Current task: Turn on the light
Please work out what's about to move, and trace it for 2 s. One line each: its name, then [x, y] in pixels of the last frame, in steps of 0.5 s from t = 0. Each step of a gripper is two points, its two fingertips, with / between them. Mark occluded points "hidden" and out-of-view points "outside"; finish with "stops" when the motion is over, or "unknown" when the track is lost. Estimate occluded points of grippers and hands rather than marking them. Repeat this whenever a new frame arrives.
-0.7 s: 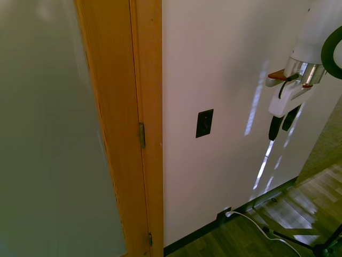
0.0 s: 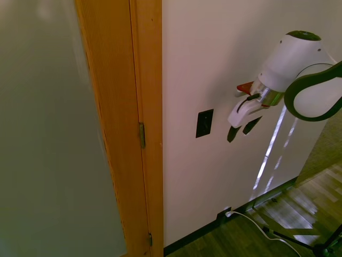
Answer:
robot gripper: [229, 142]/[245, 134] [205, 134]/[221, 127] [201, 132]/[215, 126] [201, 132]/[210, 128] [202, 132]/[206, 130]

